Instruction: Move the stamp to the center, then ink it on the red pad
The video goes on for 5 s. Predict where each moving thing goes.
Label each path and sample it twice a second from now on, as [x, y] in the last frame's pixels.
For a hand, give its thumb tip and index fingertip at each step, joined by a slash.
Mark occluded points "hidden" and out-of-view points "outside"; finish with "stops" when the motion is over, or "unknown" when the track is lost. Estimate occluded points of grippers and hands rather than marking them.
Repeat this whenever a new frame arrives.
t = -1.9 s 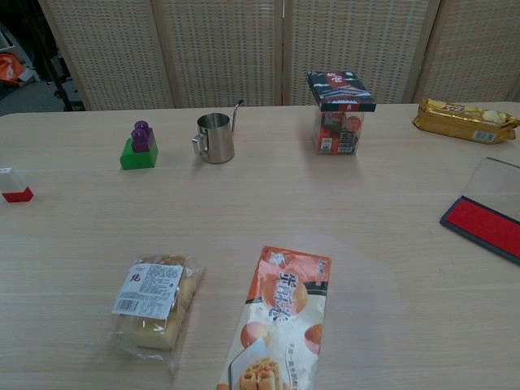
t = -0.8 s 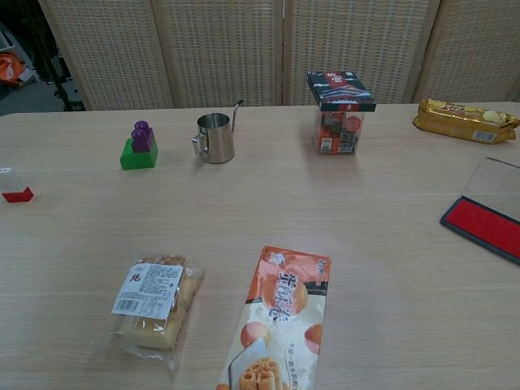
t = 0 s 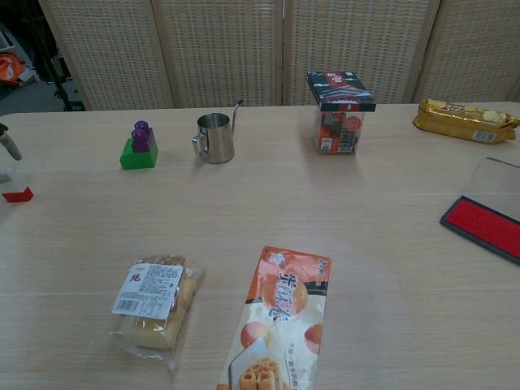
white and red stamp: [14, 185] [14, 185] [14, 181] [63, 154] [174, 154] [255, 173] [267, 190] [266, 197] stops
left robot hand: [9, 178]/[19, 158] [7, 184]/[16, 169] [8, 178]/[15, 166] [56, 151]/[64, 141] [170, 151]/[178, 136] [250, 173]/[259, 154] [264, 189]/[271, 172] [264, 197]/[272, 179] [271, 200]/[282, 152] [237, 137]/[251, 79] [50, 66]/[28, 12]

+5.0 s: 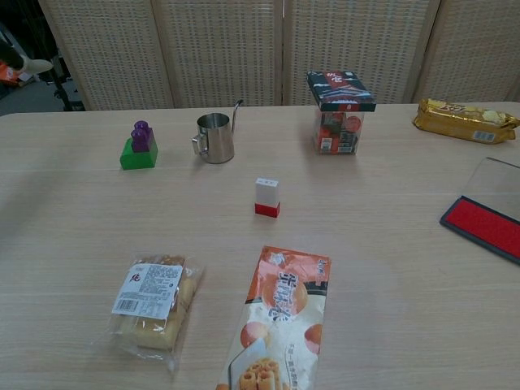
white and red stamp: [267, 197] [267, 197] [267, 197] [267, 197] [267, 197] [267, 197] [268, 197] [267, 197] [284, 145] [407, 154] [489, 177]
right robot hand: outside [492, 136]/[446, 50] [345, 178]/[320, 126] [297, 191]/[294, 168] [280, 196]/[278, 178] [276, 197]/[273, 180] [275, 197]/[274, 180] [275, 197]/[272, 180] [298, 143]/[292, 125] [424, 149]/[418, 134] [504, 172]/[500, 156]

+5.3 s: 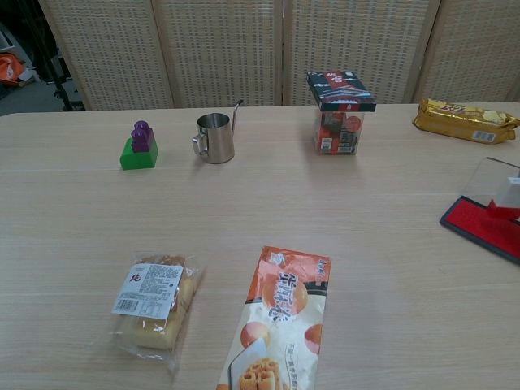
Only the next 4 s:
white and red stamp: [509, 199] [498, 207] [500, 212] [492, 207] [450, 185] [392, 180] [359, 206] [360, 213] [361, 217]
right robot hand: [518, 196]/[518, 178] [518, 203]/[510, 188] [518, 210]/[512, 194] [509, 205]/[503, 188] [465, 181]/[460, 165] [405, 174]/[400, 159] [370, 202]/[365, 187] [370, 207]/[366, 192] [371, 211]/[366, 196]

